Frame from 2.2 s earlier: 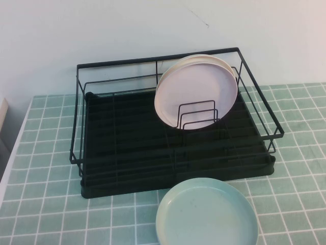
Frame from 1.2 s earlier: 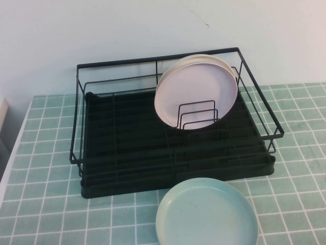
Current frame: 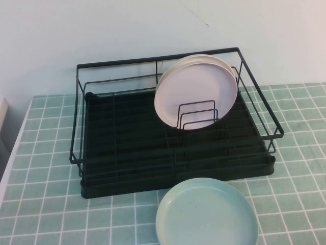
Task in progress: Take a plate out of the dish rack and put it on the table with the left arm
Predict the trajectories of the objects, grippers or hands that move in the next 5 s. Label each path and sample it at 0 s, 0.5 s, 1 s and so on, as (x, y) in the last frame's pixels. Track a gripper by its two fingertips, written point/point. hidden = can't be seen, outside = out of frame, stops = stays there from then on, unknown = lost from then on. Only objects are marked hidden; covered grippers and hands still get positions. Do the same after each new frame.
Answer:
pink plate: (196, 96) (196, 96) (196, 96) (196, 96) (196, 96) (196, 96) (196, 96) (196, 96) (197, 88) (199, 75) (201, 62)
robot's left gripper: outside outside outside outside (61, 73)/(61, 73) (125, 77)/(125, 77) (156, 62)/(162, 67) (162, 73)/(178, 83) (167, 76)/(182, 85) (170, 81)/(173, 82) (168, 44)/(170, 45)

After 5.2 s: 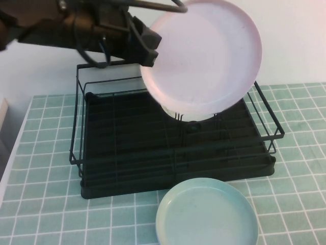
pink plate: (201, 57) (205, 134) (209, 166) (209, 193) (205, 199) (208, 202) (208, 206) (207, 212) (207, 218) stops
robot's left gripper: (159, 41)/(161, 42) (156, 113)/(157, 113) (170, 143)/(172, 143) (159, 179)/(161, 179) (159, 192)/(161, 192) (163, 201)/(164, 201) (164, 206)/(166, 206) (161, 210)/(166, 209) (163, 196)/(177, 193) (133, 145)/(143, 148) (73, 152)/(73, 153)

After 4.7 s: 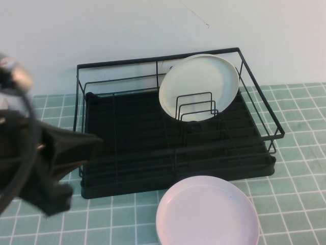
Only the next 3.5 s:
robot's left gripper: (105, 145)/(106, 146) (70, 155)/(71, 155) (68, 166)/(68, 166) outside outside outside stops

